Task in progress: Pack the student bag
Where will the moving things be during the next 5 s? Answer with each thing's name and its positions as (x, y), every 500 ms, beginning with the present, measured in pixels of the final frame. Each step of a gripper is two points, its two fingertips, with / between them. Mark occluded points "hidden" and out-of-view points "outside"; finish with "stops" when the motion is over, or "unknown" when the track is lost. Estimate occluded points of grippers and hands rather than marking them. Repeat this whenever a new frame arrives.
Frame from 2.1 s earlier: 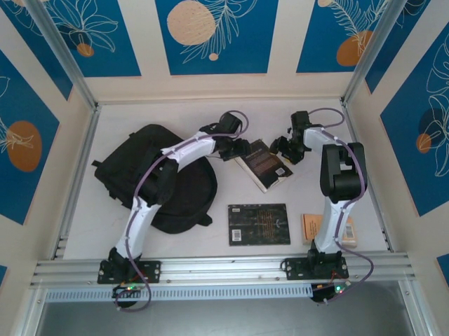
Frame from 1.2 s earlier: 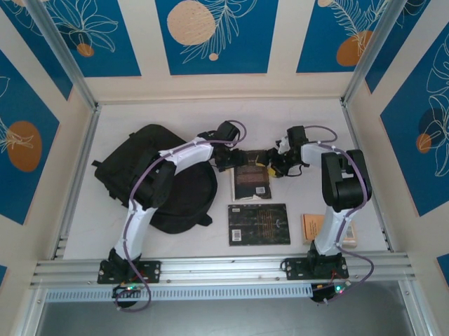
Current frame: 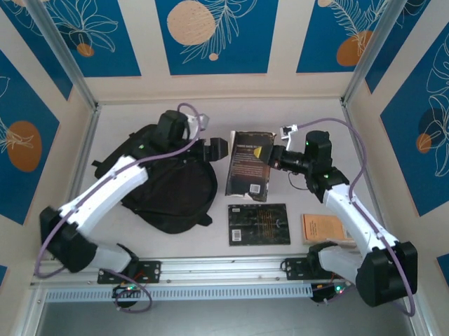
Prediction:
worn dark brown paperback: (250, 166) (236, 184) (228, 197) (225, 199) (217, 189) (203, 171) (204, 171) (236, 170) (261, 180) (263, 185) (263, 185)
robot's left gripper: (212, 150)/(230, 149) (203, 178)/(215, 183) (211, 186)/(212, 189) (214, 192)/(215, 193) (198, 178)/(199, 178) (186, 170)/(186, 170) (185, 170)/(184, 169) (174, 169)/(191, 169) (172, 194)/(194, 204) (176, 197)/(196, 211) (176, 198)/(195, 212)
robot's right gripper: (254, 153)/(255, 153) (237, 171)/(237, 171) (233, 182)/(233, 182) (235, 185)/(235, 185) (238, 184)/(238, 186) (227, 185)/(225, 188) (216, 181)/(216, 182) (252, 184)/(253, 184) (270, 192)/(270, 193) stops

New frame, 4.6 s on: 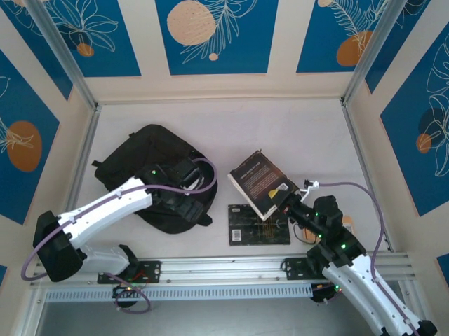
black backpack: (159, 178) (159, 178) (159, 178) (159, 178) (159, 178) (157, 177) (159, 174) (166, 171) stops
worn dark brown paperback: (263, 185) (263, 185) (264, 185) (262, 184) (258, 183) (255, 180) (253, 171) (247, 168) (241, 185) (239, 197) (233, 204)
robot's left gripper: (176, 197)/(196, 211) (176, 198)/(195, 212) (186, 205)/(188, 207) (182, 196)/(182, 196) (158, 164)/(180, 173) (163, 166)/(170, 169) (169, 156)/(169, 156) (171, 148)/(171, 148) stops
robot's right gripper: (270, 194)/(270, 195) (270, 194)/(271, 195) (271, 193)/(272, 195) (270, 193)/(271, 194) (266, 193)/(267, 194) (265, 188)/(265, 189) (264, 175)/(265, 175) (260, 170)/(261, 171) (254, 186)/(255, 186) (252, 201)/(253, 202) (245, 206)/(246, 206)

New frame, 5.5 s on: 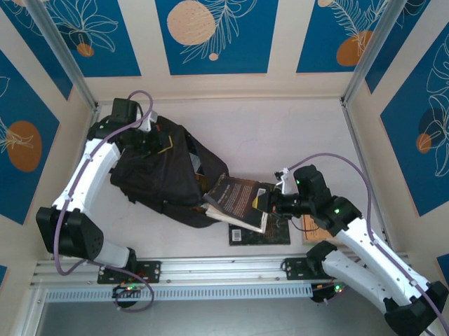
black backpack: (167, 171) (167, 171) (168, 171) (170, 173) (172, 174) (171, 173) (171, 172) (170, 175) (169, 182) stops
worn dark brown paperback: (240, 204) (244, 202) (236, 200) (230, 189) (226, 179) (232, 182) (234, 181) (237, 181) (216, 183) (219, 180) (226, 175)
robot's left gripper: (172, 144)/(172, 144) (172, 143)/(172, 143) (173, 143)/(173, 143) (171, 150)/(180, 144) (183, 165)/(201, 167) (198, 181)/(214, 193) (203, 183)/(203, 183) (176, 173)/(176, 173) (165, 172)/(165, 172) (162, 165)/(184, 173) (183, 168)/(204, 180)
robot's right gripper: (253, 206)/(255, 207) (259, 203)/(260, 204) (254, 202)/(255, 203) (235, 183)/(236, 184) (236, 179)/(237, 181) (240, 182)/(240, 184) (240, 182)/(241, 183) (249, 183)/(250, 185) (228, 182)/(229, 184) (233, 175)/(234, 177) (240, 173)/(240, 175)

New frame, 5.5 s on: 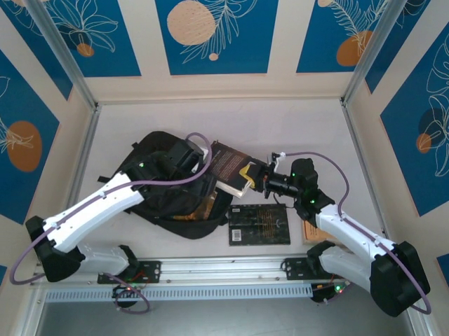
black backpack: (168, 186) (169, 187) (170, 187) (172, 184) (168, 179) (171, 180) (174, 180) (175, 180) (172, 180) (167, 179) (167, 179)
worn dark brown paperback: (234, 169) (225, 189) (207, 187) (169, 183) hidden hidden hidden hidden hidden hidden hidden
black book with gold text: (259, 225) (259, 225) (259, 225) (259, 225) (259, 225) (259, 225) (259, 225) (258, 224) (253, 220) (247, 213) (247, 210)
robot's left gripper: (195, 177)/(213, 184) (181, 160)/(181, 160) (180, 157)/(180, 157) (185, 149)/(185, 149) (183, 141)/(183, 141) (182, 150)/(182, 150) (184, 162)/(184, 162) (179, 162)/(179, 162) (170, 160)/(170, 160) (170, 160)/(170, 160) (182, 165)/(182, 165)
robot's right gripper: (240, 173)/(240, 175) (238, 189)/(239, 190) (222, 191)/(223, 193) (179, 178)/(181, 179) (167, 181)/(178, 185) (203, 181)/(215, 183) (269, 199)/(284, 206) (275, 223)/(289, 231) (267, 214)/(282, 221) (255, 181)/(269, 188) (264, 213)/(273, 223)

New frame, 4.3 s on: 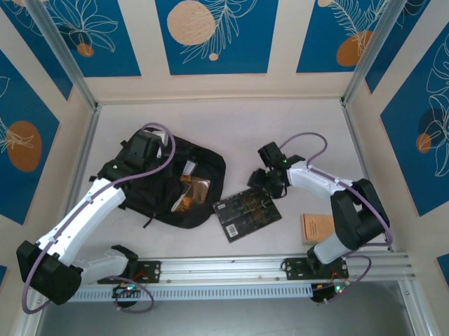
black backpack: (167, 179) (167, 179) (167, 179) (167, 179) (167, 179) (165, 179) (162, 178) (159, 178) stops
black book with gold text: (247, 213) (247, 213) (246, 205) (246, 200) (246, 200) (245, 199) (241, 197) (237, 195) stops
robot's left gripper: (170, 160)/(170, 160) (175, 162)/(175, 162) (184, 167)/(185, 167) (190, 171)/(192, 171) (197, 176)/(199, 176) (208, 188)/(209, 188) (207, 191)/(207, 191) (198, 184)/(211, 187) (227, 189)/(241, 193) (219, 196)/(232, 199) (220, 197)/(228, 199)
robot's right gripper: (252, 187)/(266, 193) (266, 210)/(276, 218) (263, 210)/(273, 220) (263, 179)/(274, 190) (260, 198)/(272, 209) (257, 195)/(266, 207) (243, 180)/(249, 190) (252, 188)/(261, 195) (261, 190)/(268, 197) (253, 195)/(261, 201) (247, 192)/(254, 199)

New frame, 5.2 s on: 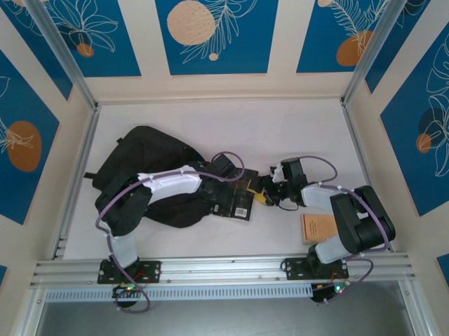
black book with gold text: (235, 192) (231, 190) (233, 191) (237, 183) (234, 180) (229, 181) (225, 173) (230, 167) (238, 160) (250, 176) (259, 189)
robot's left gripper: (220, 198)/(228, 199) (217, 198)/(224, 199) (217, 199)/(224, 199) (209, 188)/(229, 190) (207, 175)/(222, 177) (215, 180)/(216, 183) (210, 177)/(210, 177) (204, 165)/(204, 164) (203, 168)/(204, 167) (178, 175)/(198, 171) (183, 183)/(204, 176)
robot's right gripper: (246, 189)/(253, 197) (241, 185)/(246, 192) (235, 192)/(240, 198) (247, 188)/(248, 189) (246, 187)/(246, 187) (246, 190)/(246, 189) (247, 183)/(247, 183) (223, 185)/(225, 186) (227, 178)/(228, 179) (257, 196)/(259, 197) (263, 205)/(265, 206)

